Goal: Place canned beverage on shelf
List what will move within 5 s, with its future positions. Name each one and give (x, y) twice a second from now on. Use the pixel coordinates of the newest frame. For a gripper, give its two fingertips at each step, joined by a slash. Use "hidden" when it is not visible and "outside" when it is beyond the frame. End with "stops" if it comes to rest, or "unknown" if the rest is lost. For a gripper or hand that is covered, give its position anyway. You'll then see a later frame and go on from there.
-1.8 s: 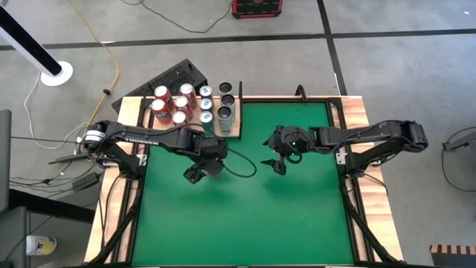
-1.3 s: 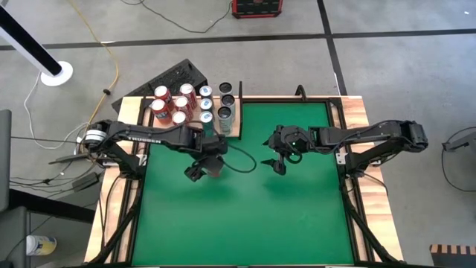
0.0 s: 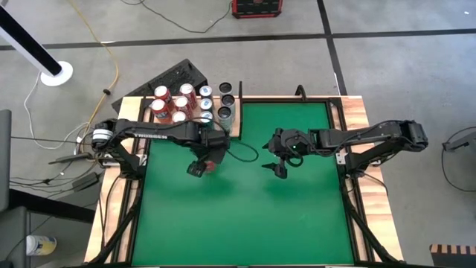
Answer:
red soda can: (210, 162) (190, 148) (171, 135) (165, 130) (163, 128) stops
robot's left gripper: (213, 152)/(207, 165) (192, 152)/(191, 166) (164, 134)/(172, 146) (158, 123)/(166, 134) (157, 117)/(164, 128) (157, 119)/(164, 130) (158, 117)/(165, 128) (157, 116)/(164, 127) (158, 115)/(165, 129) (156, 114)/(164, 128) (155, 112)/(163, 126)

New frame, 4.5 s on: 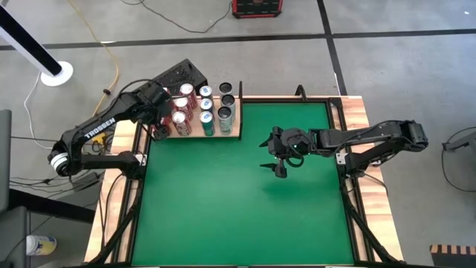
robot's left gripper: (156, 114)/(164, 128) (155, 112)/(163, 126) (156, 100)/(166, 113) (198, 124)/(195, 140) (196, 130)/(197, 140) (175, 122)/(175, 122) stops
robot's right gripper: (259, 166)/(259, 147) (259, 166)/(259, 147) (259, 166)/(259, 147) (256, 161)/(256, 142) (244, 140)/(247, 123) (239, 108)/(239, 108) (238, 103)/(238, 103) (238, 100)/(238, 100) (237, 99)/(237, 99) (234, 101)/(234, 101) (233, 100)/(233, 100)

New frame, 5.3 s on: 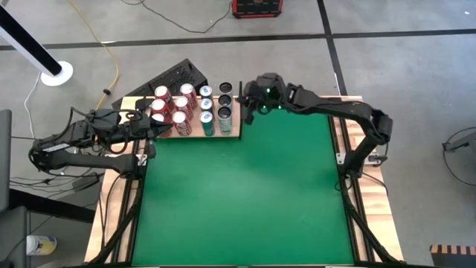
robot's left gripper: (174, 124)/(174, 124) (177, 133)/(177, 133) (180, 144)/(180, 144) (180, 147)/(180, 147) (187, 157)/(187, 157) stops
robot's right gripper: (235, 101)/(235, 101) (228, 158)/(228, 157) (252, 165)/(252, 165) (274, 145)/(274, 144) (282, 149)/(282, 149) (284, 154)/(284, 153) (294, 153)/(294, 152) (297, 150)/(297, 149) stops

